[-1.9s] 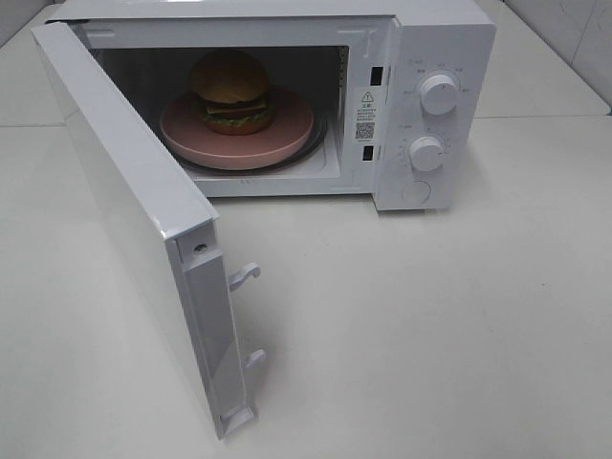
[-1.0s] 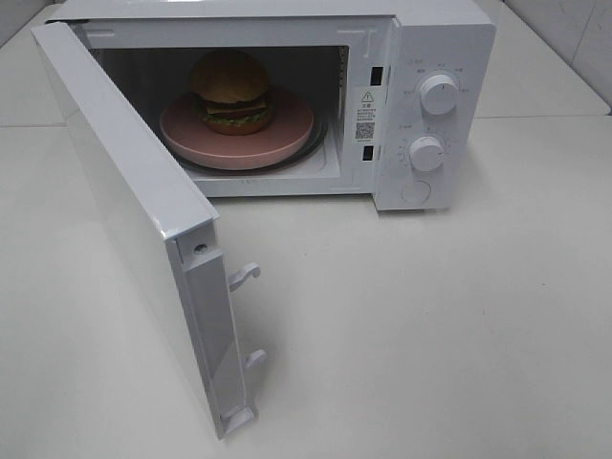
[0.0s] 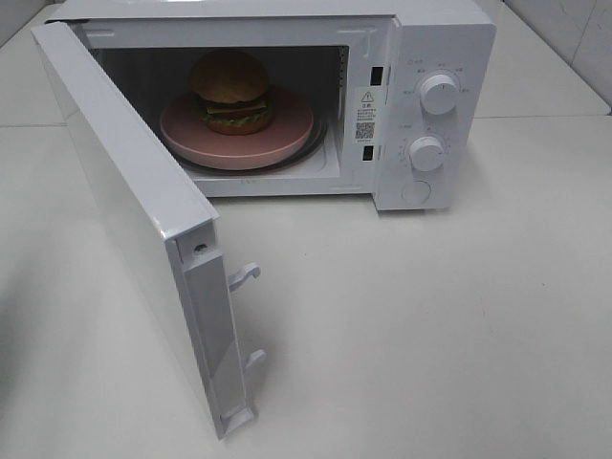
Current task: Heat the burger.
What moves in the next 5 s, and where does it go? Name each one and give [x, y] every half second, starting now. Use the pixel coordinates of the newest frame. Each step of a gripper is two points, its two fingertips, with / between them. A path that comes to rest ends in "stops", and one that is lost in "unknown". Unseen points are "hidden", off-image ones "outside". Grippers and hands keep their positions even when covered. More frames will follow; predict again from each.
white microwave door: [145, 222] [159, 213] [173, 204] [188, 190] [205, 168] [222, 146] [230, 129] [227, 122] stops
left gripper: outside outside outside [95, 122]/[98, 132] [119, 113]/[123, 122] [143, 103]/[148, 112] [170, 103]/[175, 111] [200, 114]/[205, 122] [220, 120]/[225, 127] [232, 118]/[237, 124] [265, 103]/[271, 110]

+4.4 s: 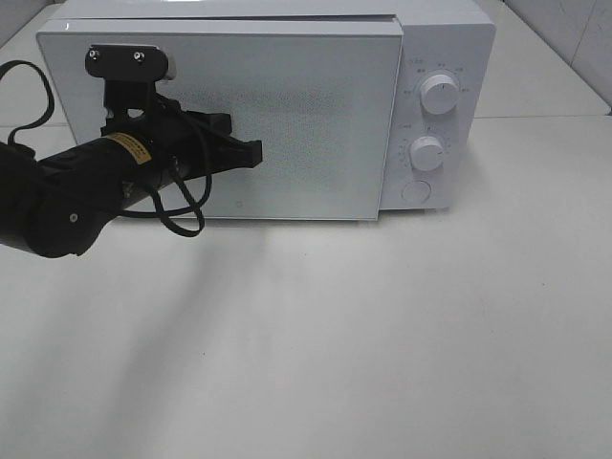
left gripper: [226, 120]/[230, 127] [259, 106]/[264, 113] [292, 92]/[298, 98] [325, 77]/[332, 83] [310, 134]/[319, 132] [295, 190]/[306, 181] [280, 246]/[293, 229] outside outside outside outside

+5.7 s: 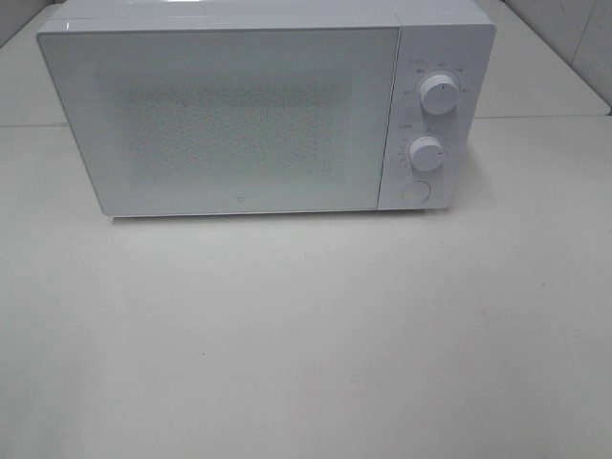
right gripper: outside outside outside outside outside outside outside outside [555, 138]/[607, 137] [494, 177]/[571, 176] [423, 180]/[498, 180]

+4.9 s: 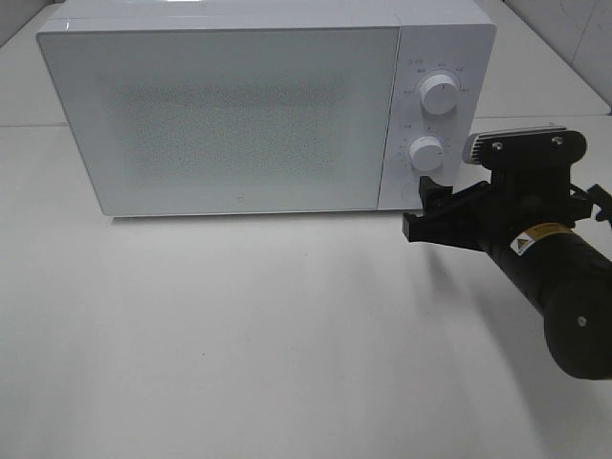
right gripper: [426, 184]/[501, 184] [413, 164]/[485, 164] [401, 144]/[468, 145] [397, 147]/[463, 148] [401, 152]/[454, 153] [411, 148]/[442, 156] [419, 142]/[435, 164] [430, 139]/[424, 169] [435, 139]/[416, 171] [433, 134]/[410, 177] [435, 132]/[410, 180]

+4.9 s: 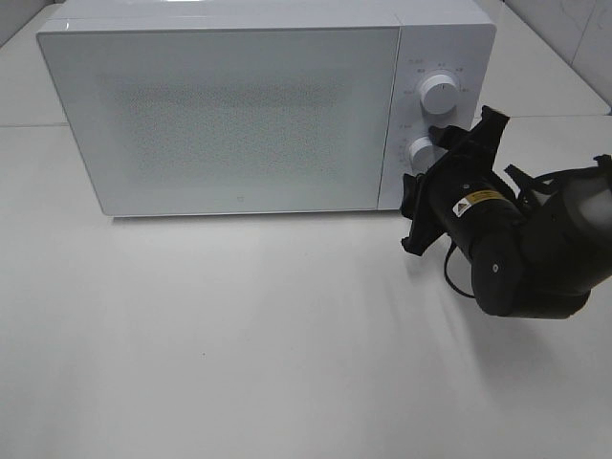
right gripper: [433, 132]/[408, 180] [445, 132]/[417, 183] [455, 134]/[427, 191] [456, 161]/[443, 188] [449, 191]/[445, 203] [492, 211]/[493, 225] outside outside outside outside outside

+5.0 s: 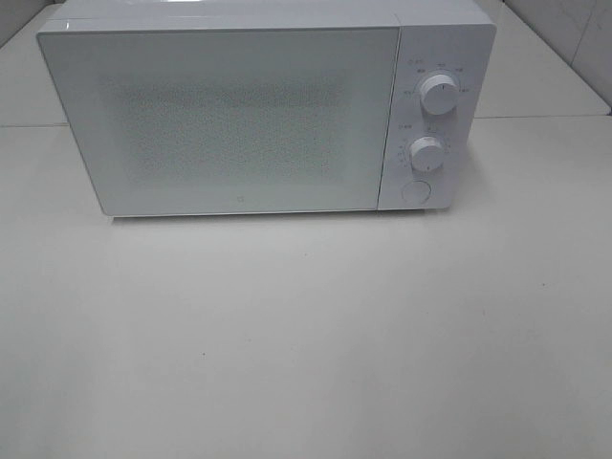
right gripper: outside outside outside outside outside outside [602, 251]/[600, 256] [560, 260]/[557, 266] [552, 265]/[547, 271] [499, 227]/[493, 234] [459, 212]/[454, 219]

